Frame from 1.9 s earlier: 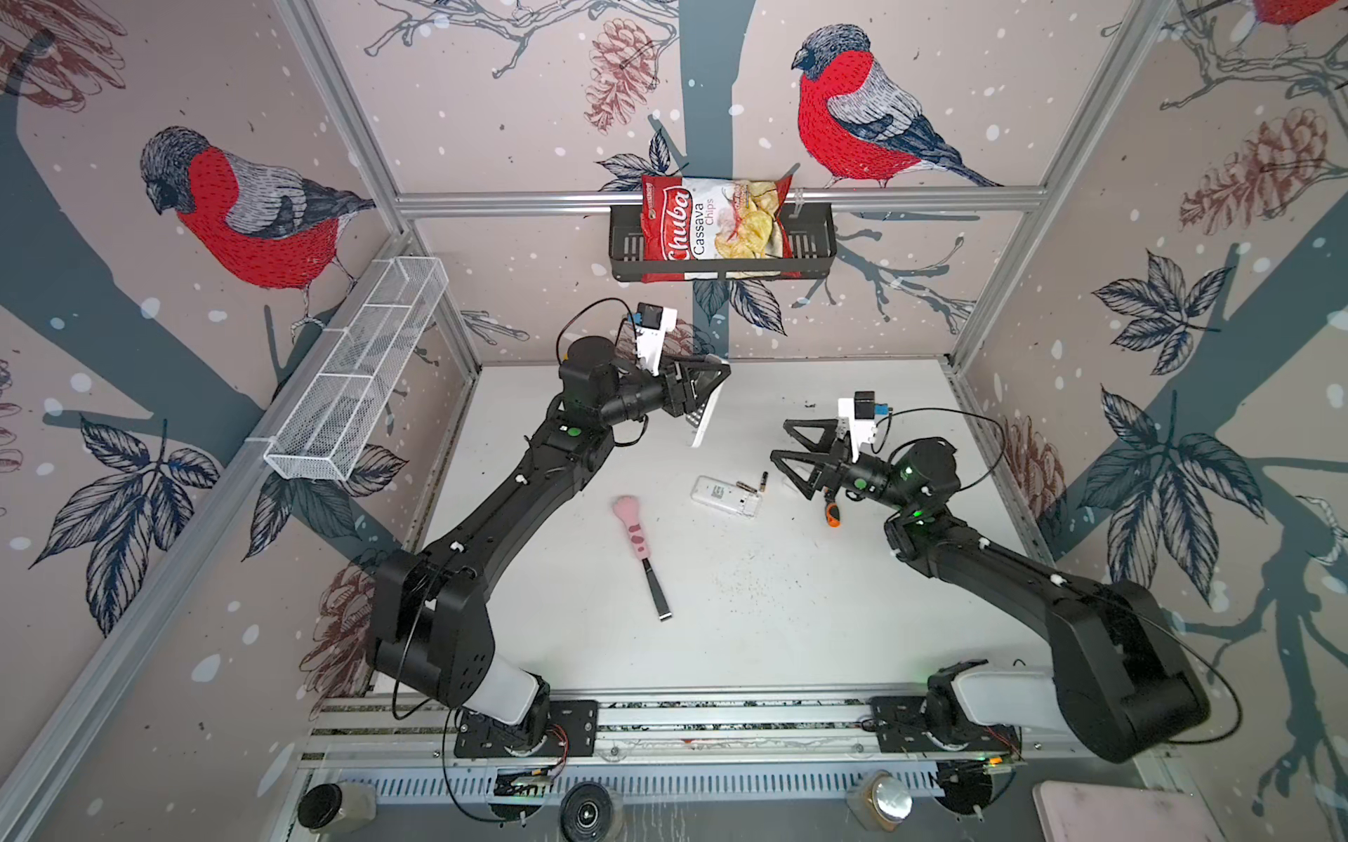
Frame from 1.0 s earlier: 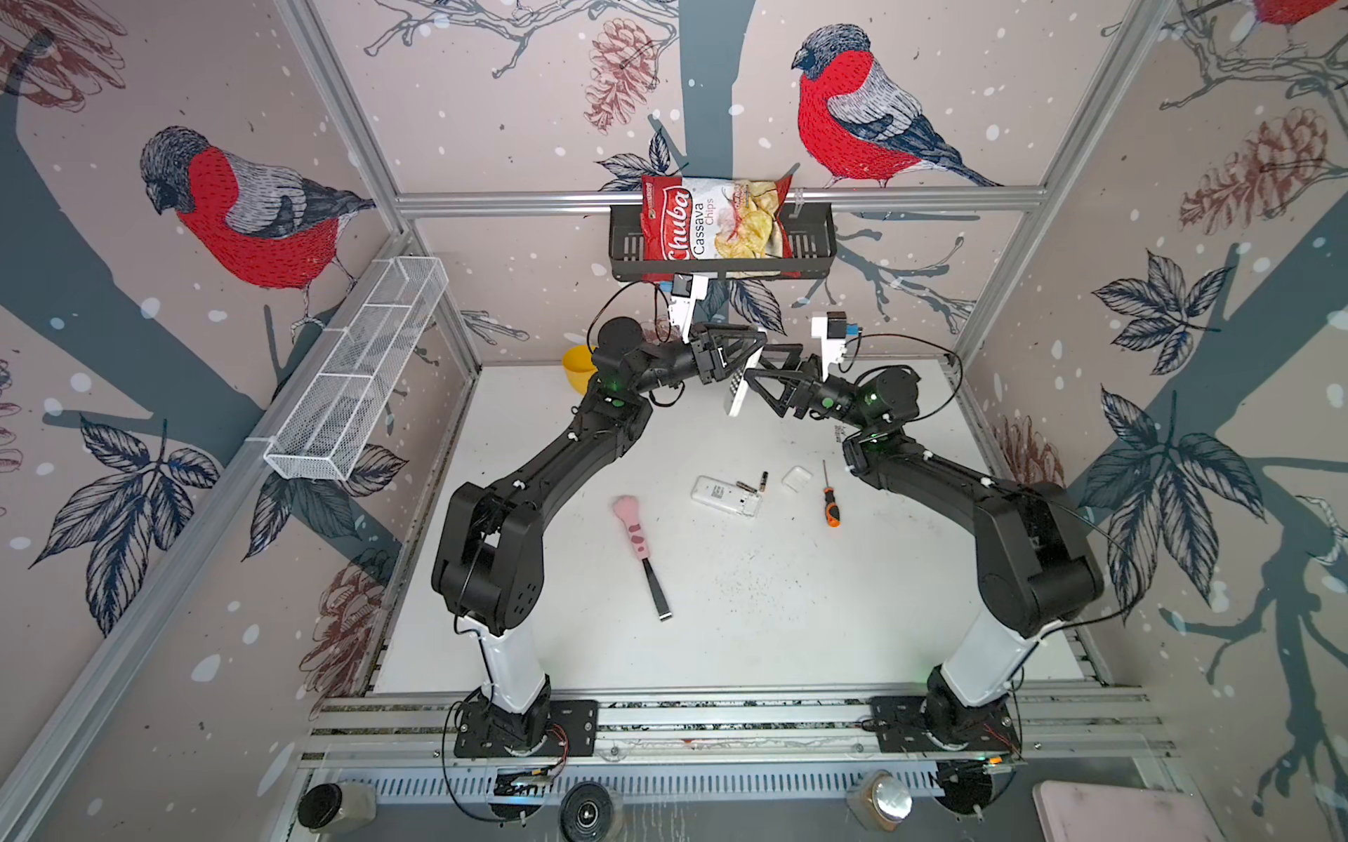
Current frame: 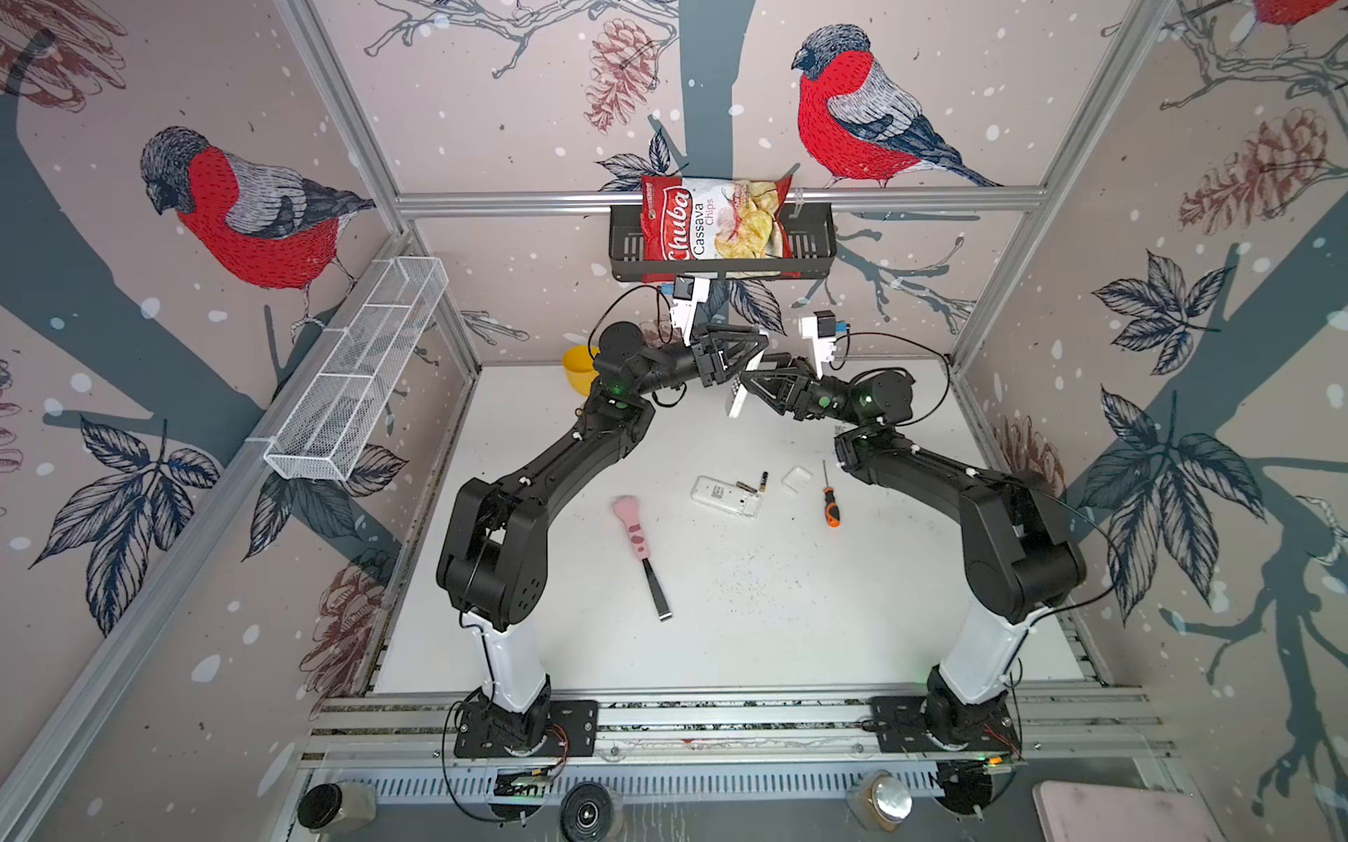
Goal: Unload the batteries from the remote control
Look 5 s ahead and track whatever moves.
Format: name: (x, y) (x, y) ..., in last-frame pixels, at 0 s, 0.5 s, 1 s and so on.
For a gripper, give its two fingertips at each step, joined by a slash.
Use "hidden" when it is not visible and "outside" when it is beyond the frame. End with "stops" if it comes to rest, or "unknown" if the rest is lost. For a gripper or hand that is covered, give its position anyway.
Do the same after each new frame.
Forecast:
white remote control: (746, 381) (742, 388) (719, 438) (691, 513) (706, 526) stops
small white battery cover: (735, 406) (735, 416) (733, 427) hidden (730, 541) (737, 528) stops
robot's left gripper: (758, 331)/(766, 339) (723, 328)/(743, 340) (632, 400)/(670, 400) (587, 469)/(630, 467) (578, 490)/(622, 487) (577, 497)/(620, 493) (577, 497)/(622, 493) (577, 477)/(628, 480) (631, 450)/(674, 486) (676, 458)/(696, 510) (700, 478)/(704, 524)
robot's right gripper: (743, 374)/(740, 361) (738, 373)/(740, 360) (702, 450)/(714, 433) (678, 533)/(691, 511) (698, 543)/(710, 521) (707, 529)/(717, 507) (706, 539)/(716, 507) (707, 532)/(719, 496) (728, 505)/(752, 476) (781, 470)/(807, 458) (801, 474)/(823, 469)

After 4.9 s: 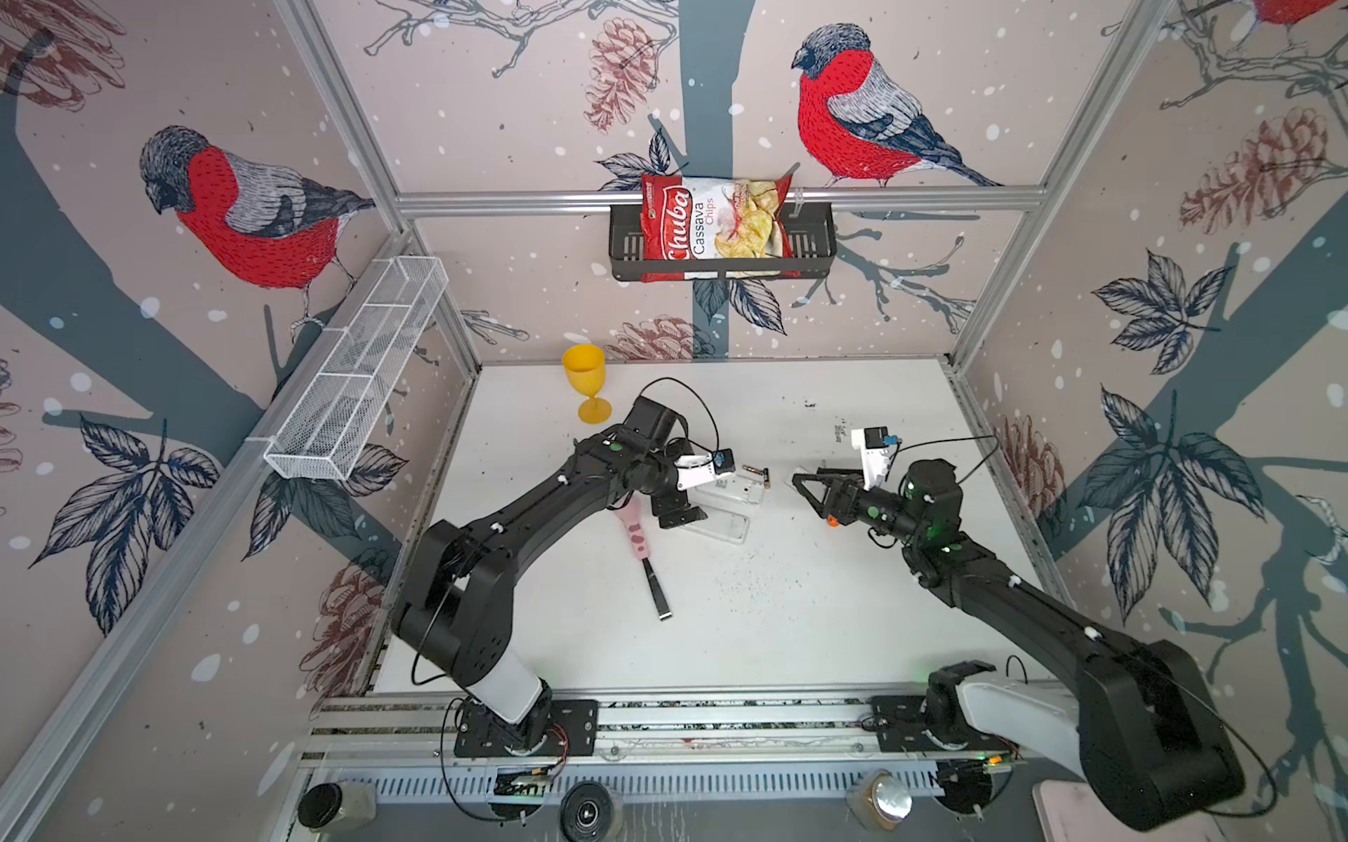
robot's left gripper: (698, 469)/(705, 517) (697, 499)/(699, 541) (698, 505)/(699, 545) (701, 516)/(702, 544) (695, 511)/(696, 538) stops
robot's right gripper: (795, 478)/(817, 472) (807, 473)/(829, 470) (807, 475)/(828, 471) (805, 476)/(827, 473) (777, 482)/(799, 479) (740, 497)/(763, 491) (725, 500)/(745, 494) (732, 501)/(746, 496) (738, 498)/(748, 495) (752, 496)/(767, 492) (772, 493)/(787, 490)

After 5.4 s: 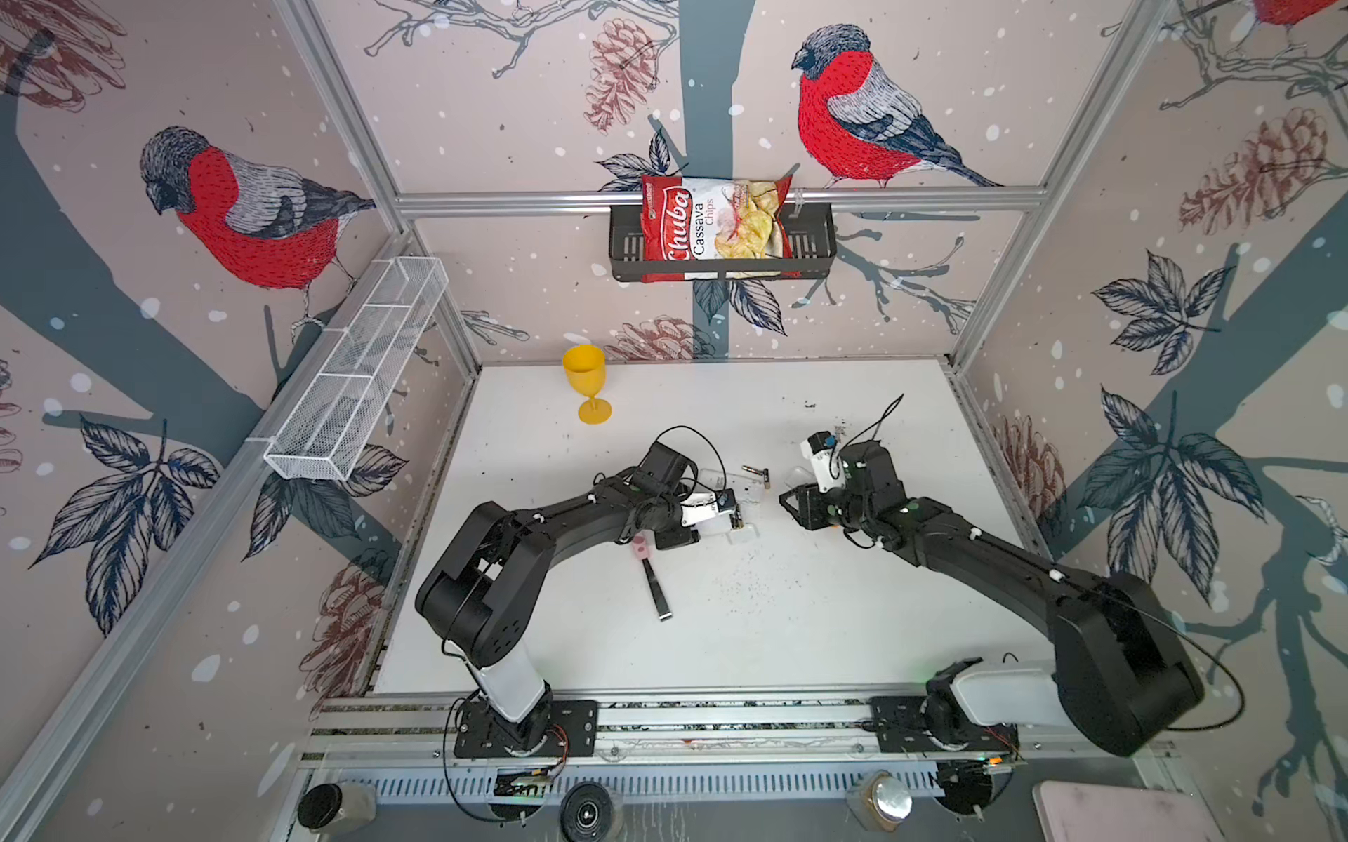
orange and black screwdriver: (830, 497) (830, 497) (830, 497) (830, 497) (830, 497) (830, 497) (827, 496) (812, 492) (778, 481) (735, 482) (714, 499)
robot's left gripper: (693, 510)/(698, 537) (685, 512)/(691, 538) (702, 512)/(707, 538) (700, 525)/(703, 553) (699, 516)/(704, 558) (684, 474)/(702, 523) (684, 432)/(727, 461) (645, 455)/(696, 463) (655, 471)/(693, 471) (680, 477)/(703, 475) (702, 470)/(713, 471)
robot's right gripper: (780, 499)/(795, 496) (781, 502)/(795, 499) (781, 501)/(796, 498) (795, 494)/(812, 492) (827, 499)/(848, 502) (821, 506)/(842, 509) (820, 510)/(836, 512) (814, 512)/(826, 513) (783, 508)/(795, 504) (746, 512)/(754, 504) (731, 529)/(736, 519)

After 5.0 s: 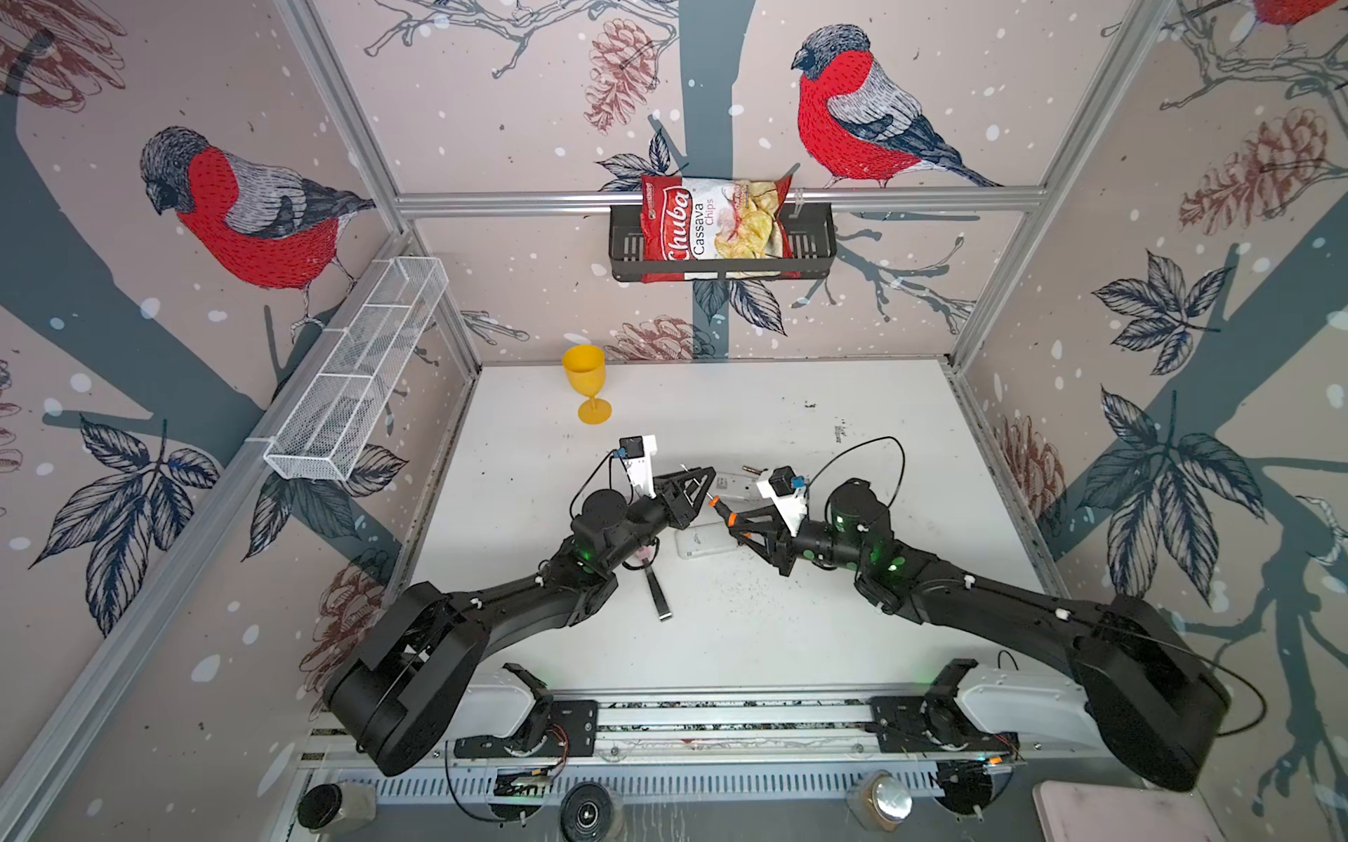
orange and black screwdriver: (714, 499) (718, 495) (716, 497) (712, 499) (705, 488) (701, 470) (703, 467) (705, 465) (707, 467) (709, 470) (727, 477)
robot's left gripper: (702, 470)/(713, 471) (704, 474)/(709, 475) (706, 474)/(709, 475) (704, 477)/(705, 478) (683, 463)/(683, 463) (678, 447)/(679, 446) (682, 445)/(682, 444) (683, 449)/(684, 448) (688, 448)/(688, 446) (687, 450)/(687, 448) (652, 484)/(677, 459)
robot's right gripper: (731, 529)/(736, 519) (734, 523)/(739, 513) (732, 528)/(736, 518) (733, 530)/(742, 513) (746, 506)/(758, 485) (723, 492)/(730, 470) (707, 486)/(714, 466) (697, 484)/(704, 464) (694, 478)/(702, 462) (696, 471)/(700, 464) (720, 473)/(724, 468)

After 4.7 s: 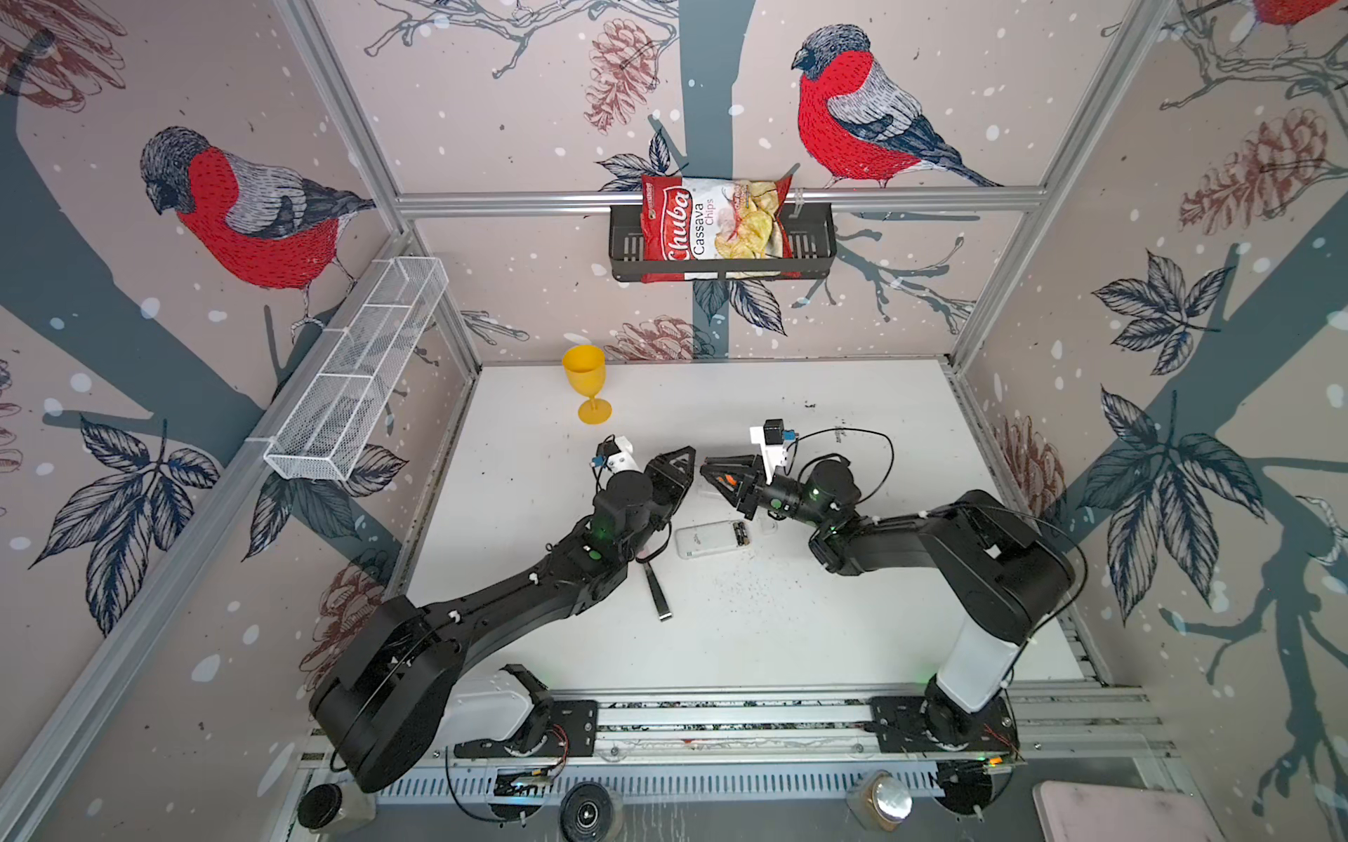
white remote control: (712, 539) (712, 539) (712, 539) (712, 539) (712, 539) (712, 539) (710, 535) (712, 529) (708, 524) (700, 511) (693, 505)
orange and black screwdriver: (710, 472) (739, 480) (773, 520) (783, 526) (784, 526) (784, 526) (776, 534) (771, 543) (765, 541) (756, 526) (752, 518)
robot's left gripper: (686, 460)/(692, 448) (623, 502)/(653, 479) (645, 516)/(681, 511) (676, 548)/(724, 566) (661, 547)/(708, 565) (658, 536)/(705, 549) (650, 525)/(700, 534) (653, 523)/(700, 527) (656, 524)/(702, 528) (641, 524)/(687, 524) (633, 521)/(678, 518)
robot's right gripper: (702, 468)/(706, 462) (733, 479)/(737, 474) (770, 518)/(777, 515) (783, 522)/(790, 520) (783, 524)/(791, 522) (783, 524)/(790, 522) (774, 534)/(781, 532) (767, 543)/(774, 540) (763, 537)/(770, 534) (753, 522)/(761, 520) (749, 512)/(757, 509)

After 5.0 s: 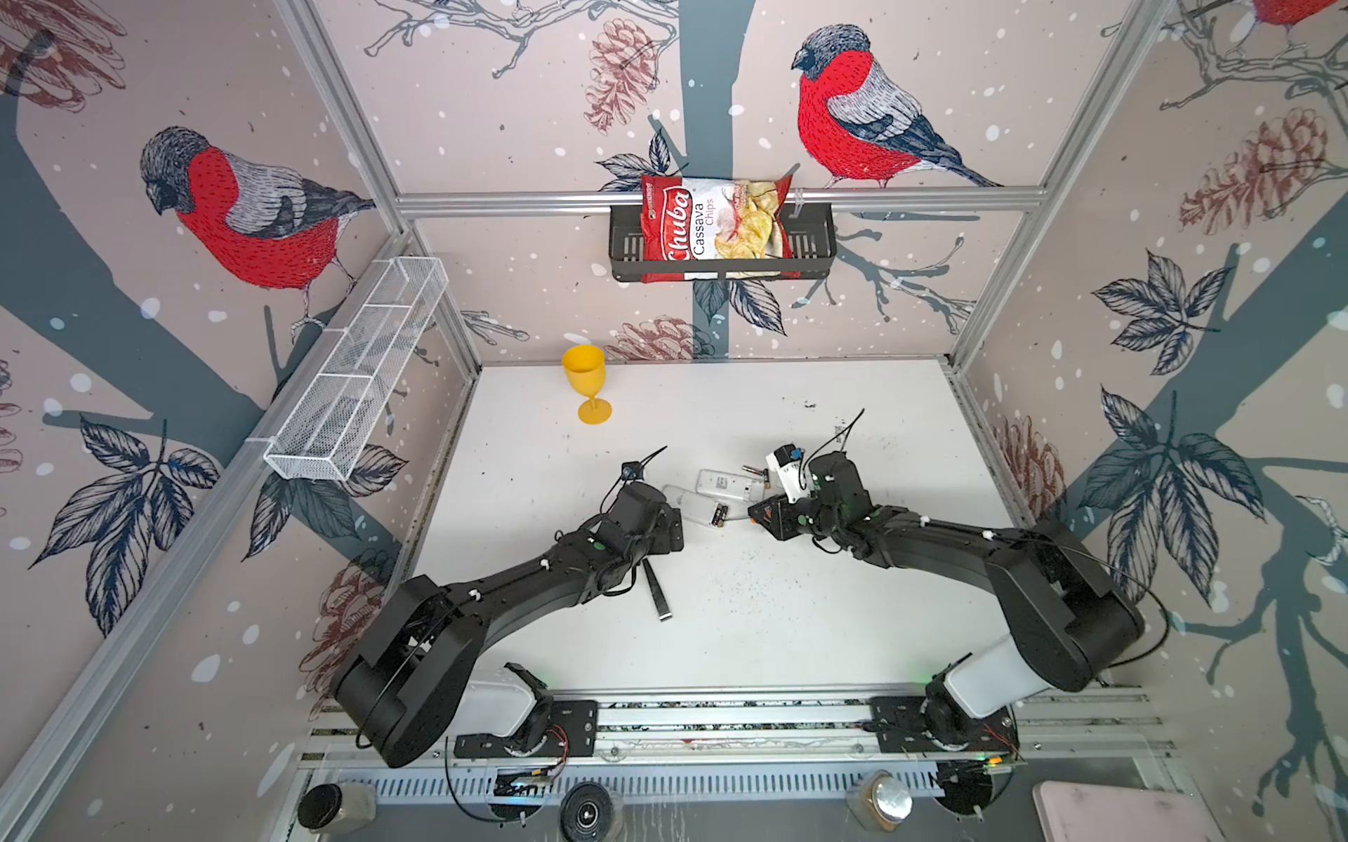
robot's left gripper: (633, 521)/(678, 518) (650, 498)/(681, 497) (658, 503)/(689, 502) (655, 494)/(685, 493) (655, 497)/(682, 497) (660, 493)/(682, 493) (660, 493)/(681, 492) (649, 490)/(691, 488) (628, 480)/(674, 472) (624, 486)/(667, 478) (630, 497)/(670, 489)

